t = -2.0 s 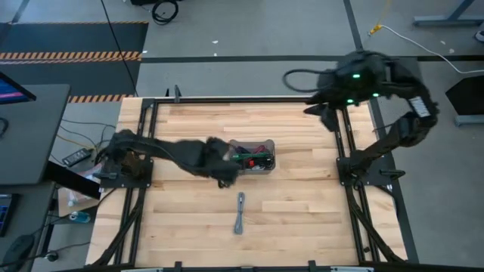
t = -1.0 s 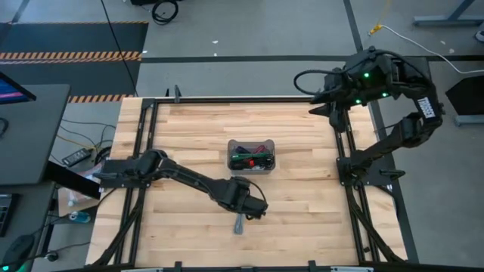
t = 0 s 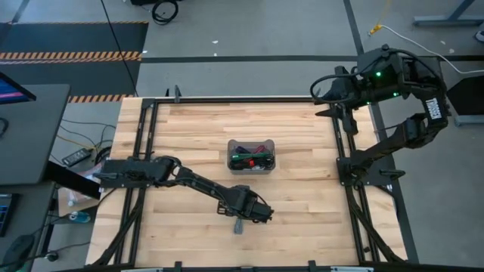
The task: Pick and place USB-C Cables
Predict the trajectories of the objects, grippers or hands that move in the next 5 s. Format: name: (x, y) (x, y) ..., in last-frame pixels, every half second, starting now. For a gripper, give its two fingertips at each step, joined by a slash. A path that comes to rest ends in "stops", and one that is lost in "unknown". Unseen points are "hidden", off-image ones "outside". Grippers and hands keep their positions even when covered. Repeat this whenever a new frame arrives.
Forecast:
grey bundled USB-C cable: (240, 213) (236, 207) (233, 191) (235, 149) (243, 134) (248, 144) (253, 154) stops
robot's left gripper: (237, 211)/(250, 212) (240, 212)/(242, 212) (232, 193)/(233, 193) (236, 152)/(236, 153) (249, 133)/(249, 134) (250, 152)/(249, 153) (252, 155)/(252, 156) (259, 152)/(258, 159) (250, 141)/(251, 150) (240, 124)/(241, 135) (216, 136)/(218, 148)
robot's right gripper: (316, 115)/(315, 105) (320, 115)/(318, 104) (322, 114)/(321, 104) (315, 110)/(316, 100) (303, 103)/(306, 95) (307, 93)/(310, 85) (311, 90)/(315, 82) (311, 90)/(315, 82) (312, 90)/(316, 82) (317, 86)/(321, 76) (386, 93)/(387, 82)

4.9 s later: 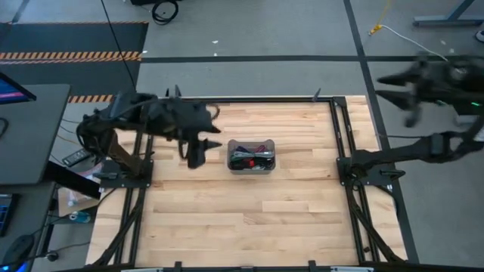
robot's left gripper: (221, 132)/(222, 144) (202, 145)/(206, 159) (190, 143)/(194, 156) (192, 142)/(196, 155) (192, 143)/(196, 157) (192, 143)/(196, 157) (192, 147)/(195, 161) stops
robot's right gripper: (369, 90)/(371, 79) (412, 107)/(412, 96) (403, 110)/(402, 99) (383, 98)/(380, 87) (351, 88)/(350, 78) (303, 101)/(303, 101) (265, 119)/(266, 114) (256, 137)/(256, 128) (253, 147)/(252, 138) (248, 150)/(248, 142) (250, 150)/(250, 142)

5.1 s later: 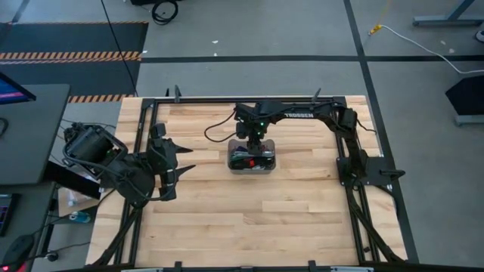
grey plastic bin of cables: (251, 156) (251, 156) (251, 156) (250, 159) (249, 161) (248, 163) stops
robot's right gripper: (251, 150)/(251, 142) (249, 144)/(250, 137) (254, 147)/(255, 140) (258, 152)/(259, 147) (256, 154)/(256, 153) (254, 160)/(254, 159) (255, 155)/(255, 155) (255, 157)/(254, 154) (246, 149)/(246, 145) (244, 130)/(244, 126) (270, 112)/(270, 106)

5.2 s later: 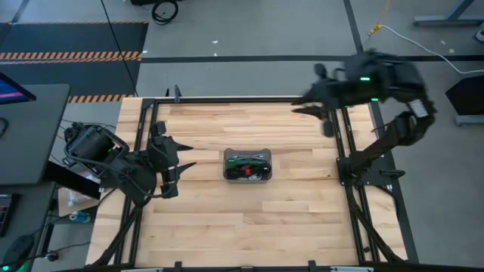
robot's left gripper: (193, 149)/(196, 162) (195, 137)/(199, 150) (191, 141)/(191, 156) (194, 142)/(191, 156) (182, 153)/(178, 164) (179, 158)/(175, 168) (183, 157)/(180, 167) (185, 150)/(184, 159) (181, 145)/(180, 153) (184, 150)/(184, 151) (184, 148)/(184, 149)
robot's right gripper: (291, 111)/(290, 105) (345, 123)/(342, 116) (411, 137)/(405, 131) (430, 150)/(423, 145) (418, 146)/(412, 141) (383, 155)/(378, 150) (352, 160)/(348, 156) (344, 157)/(341, 152) (345, 156)/(342, 151) (348, 145)/(345, 141) (351, 134)/(348, 130)

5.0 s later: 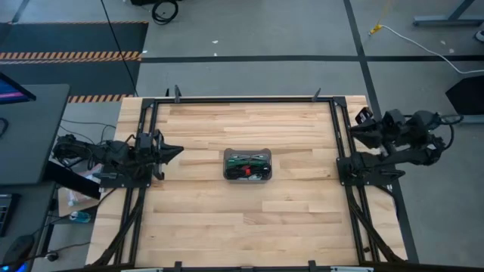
robot's left gripper: (184, 148)/(184, 149) (186, 152)/(186, 152) (186, 151)/(186, 152) (186, 151)/(186, 152) (189, 152)/(189, 153) (192, 165)/(192, 166) (182, 177)/(181, 178) (183, 158)/(183, 159) (182, 153)/(182, 154) (179, 175)/(179, 175) (190, 156)/(190, 157)
robot's right gripper: (351, 134)/(348, 130) (334, 136)/(334, 136) (323, 136)/(323, 136) (306, 146)/(306, 146) (303, 145)/(303, 145) (302, 145)/(302, 145) (303, 143)/(303, 143) (304, 140)/(304, 140) stops

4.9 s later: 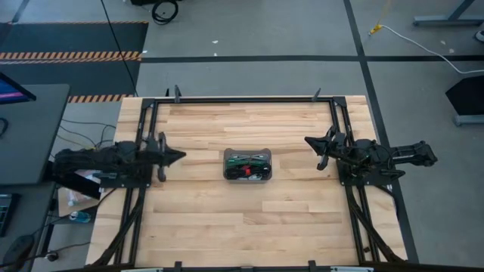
robot's left gripper: (186, 153)/(186, 153) (190, 156)/(190, 156) (191, 160)/(191, 160) stops
robot's right gripper: (305, 138)/(305, 138) (304, 139)/(304, 139) (297, 149)/(297, 149) (295, 149)/(295, 149) (303, 143)/(303, 143) (303, 158)/(303, 158) (304, 150)/(304, 150) (303, 155)/(303, 155) stops

